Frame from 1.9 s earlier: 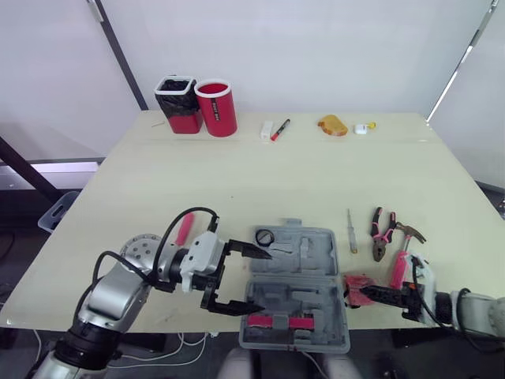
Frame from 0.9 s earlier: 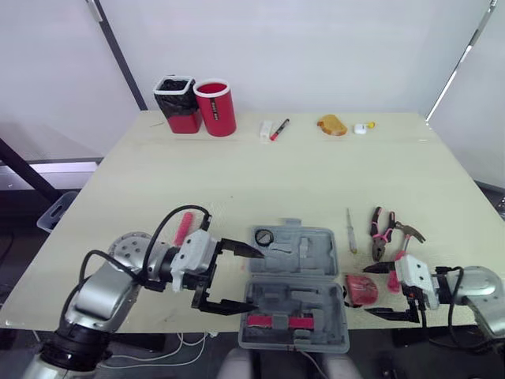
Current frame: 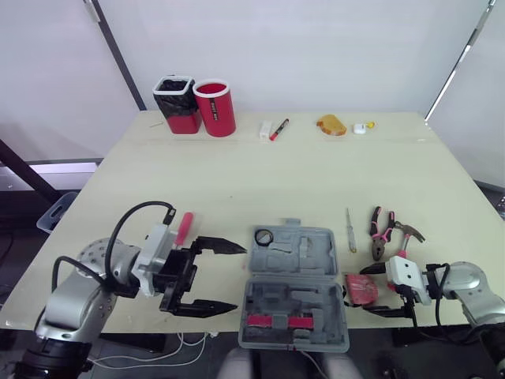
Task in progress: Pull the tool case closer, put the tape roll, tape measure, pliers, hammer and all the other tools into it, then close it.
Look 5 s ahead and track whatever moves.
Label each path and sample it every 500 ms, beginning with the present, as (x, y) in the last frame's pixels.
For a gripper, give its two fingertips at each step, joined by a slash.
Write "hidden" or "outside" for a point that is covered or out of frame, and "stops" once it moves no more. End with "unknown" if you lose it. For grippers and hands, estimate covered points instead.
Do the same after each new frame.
pink tape measure: (361, 290) (358, 289) (357, 253) (331, 239) (320, 242) stops
left gripper: (248, 252)/(238, 306) (242, 255)/(234, 309) (228, 245)/(226, 293) (216, 237)/(220, 279) (211, 237)/(217, 277) (212, 237)/(218, 278) (213, 237)/(220, 277) (215, 233)/(223, 271) (212, 231)/(221, 269) (188, 229)/(205, 260) (150, 246)/(174, 267)
right gripper: (359, 272)/(361, 309) (357, 275)/(359, 305) (359, 242)/(357, 269) (334, 231)/(332, 252) (324, 232)/(321, 253) (334, 227)/(326, 246) (338, 222)/(327, 239) (319, 221)/(312, 232) (314, 229)/(308, 239) (324, 227)/(318, 237) (376, 240)/(361, 251)

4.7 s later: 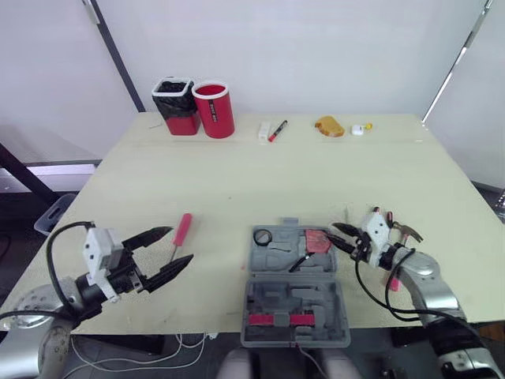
pink and black pliers: (381, 235) (381, 235) (381, 235) (381, 235) (381, 235) (381, 235) (379, 233) (376, 231) (352, 234) (322, 239) (297, 243)
left gripper: (174, 228)/(194, 255) (134, 258)/(161, 276) (108, 280)/(139, 293) (133, 271)/(159, 289) (200, 233)/(216, 266) (249, 211)/(255, 253) (261, 209)/(265, 252) (263, 209)/(267, 252) (248, 213)/(251, 255) (231, 217)/(231, 260) (215, 222)/(214, 263)
right gripper: (331, 224)/(324, 235) (406, 250)/(385, 261) (455, 274)/(426, 286) (444, 270)/(415, 282) (408, 238)/(378, 247) (388, 229)/(361, 238) (383, 232)/(358, 237) (381, 235)/(367, 238) (360, 237)/(352, 243) (335, 238)/(330, 248) (313, 240)/(312, 253)

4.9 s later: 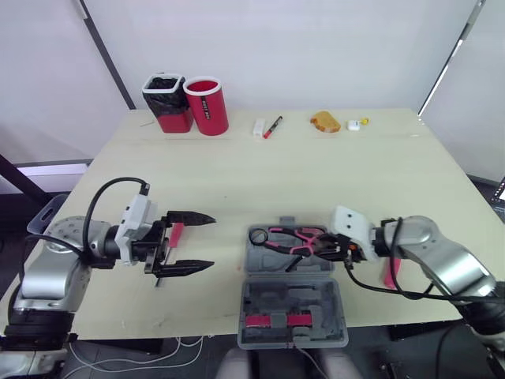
pink and black pliers: (298, 242) (291, 248) (285, 253) (278, 258) (278, 258) (278, 261) (279, 262) stops
left gripper: (216, 221)/(215, 263) (211, 224)/(210, 266) (206, 228)/(206, 269) (201, 231)/(202, 272) (202, 231)/(203, 271) (203, 232)/(205, 272) (201, 231)/(208, 268) (185, 236)/(202, 265) (147, 253)/(175, 269) (109, 286)/(144, 295) (150, 278)/(175, 294)
right gripper: (315, 239)/(313, 253) (307, 243)/(305, 256) (299, 248)/(296, 258) (291, 252)/(288, 261) (276, 246)/(276, 251) (276, 251)/(275, 254) (281, 242)/(280, 246) (311, 235)/(310, 238) (390, 246)/(372, 257) (442, 287)/(408, 296) (406, 275)/(383, 289)

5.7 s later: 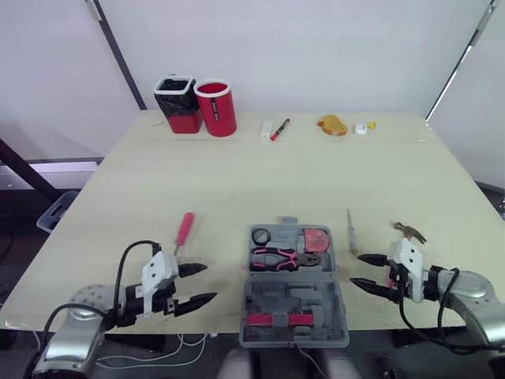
pink tape measure: (316, 240) (316, 240) (316, 240) (316, 240) (317, 239) (317, 233) (317, 226) (317, 225) (317, 224) stops
pink and black pliers: (284, 259) (284, 259) (284, 259) (284, 259) (284, 258) (286, 252) (286, 244) (287, 243) (286, 241) stops
grey tool case: (293, 286) (293, 286) (293, 286) (293, 286) (294, 284) (295, 276) (295, 267) (296, 266) (295, 264) (294, 262) (293, 260)
left gripper: (208, 268)/(218, 293) (226, 275)/(230, 284) (238, 278)/(239, 281) (249, 275)/(249, 278) (254, 272)/(255, 274) (256, 266)/(256, 268) (258, 257)/(258, 260) (259, 257)/(259, 259) (258, 254)/(258, 256) stops
right gripper: (357, 257)/(349, 279) (340, 269)/(337, 277) (333, 274)/(332, 276) (332, 274)/(331, 276) (330, 273)/(330, 275) (330, 266)/(330, 268) (329, 257)/(329, 260) (330, 256)/(330, 258) (329, 255)/(329, 257) (328, 253)/(328, 255) (327, 251)/(327, 253)

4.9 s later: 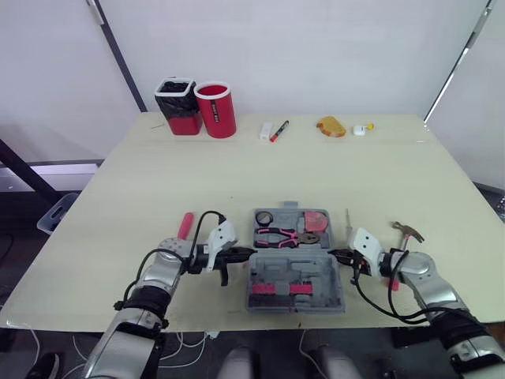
left gripper: (257, 250)/(257, 253) (257, 250)/(257, 252) (257, 250)/(257, 252) (255, 250)/(255, 252) (254, 250)/(254, 253) (250, 250)/(250, 252) (237, 248)/(238, 251) (225, 247)/(226, 249) (168, 265)/(185, 270) (120, 281)/(151, 287) (129, 269)/(160, 280)
right gripper: (327, 251)/(327, 253) (327, 250)/(327, 252) (326, 249)/(326, 252) (324, 248)/(324, 250) (323, 248)/(323, 250) (328, 248)/(328, 251) (343, 247)/(343, 249) (358, 246)/(358, 248) (414, 261)/(397, 265) (462, 276)/(429, 281) (453, 273)/(421, 281)

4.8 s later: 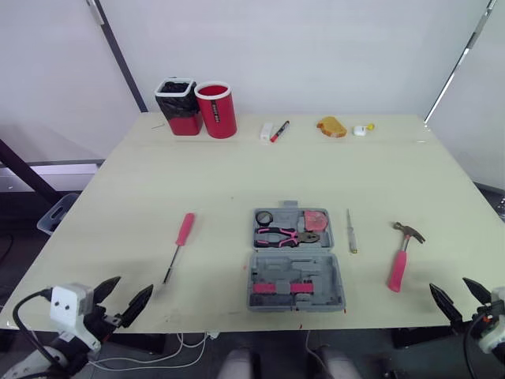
clear tester screwdriver: (351, 233) (351, 233) (351, 233) (352, 232) (356, 244) (362, 270) (357, 275) stops
left gripper: (122, 276)/(153, 284) (158, 257)/(183, 275) (203, 235)/(220, 267) (228, 223)/(239, 262) (241, 224)/(247, 267) (254, 232)/(253, 281) (256, 236)/(252, 285) (254, 238)/(251, 285) (251, 238)/(249, 285) (248, 242)/(247, 289) (244, 247)/(243, 295)
right gripper: (462, 278)/(429, 283) (420, 255)/(392, 266) (379, 229)/(350, 238) (361, 226)/(342, 230) (360, 244)/(354, 246) (365, 269)/(358, 271) (368, 270)/(348, 273) (368, 254)/(348, 272) (357, 242)/(359, 275) (350, 256)/(376, 286) (349, 272)/(380, 289)

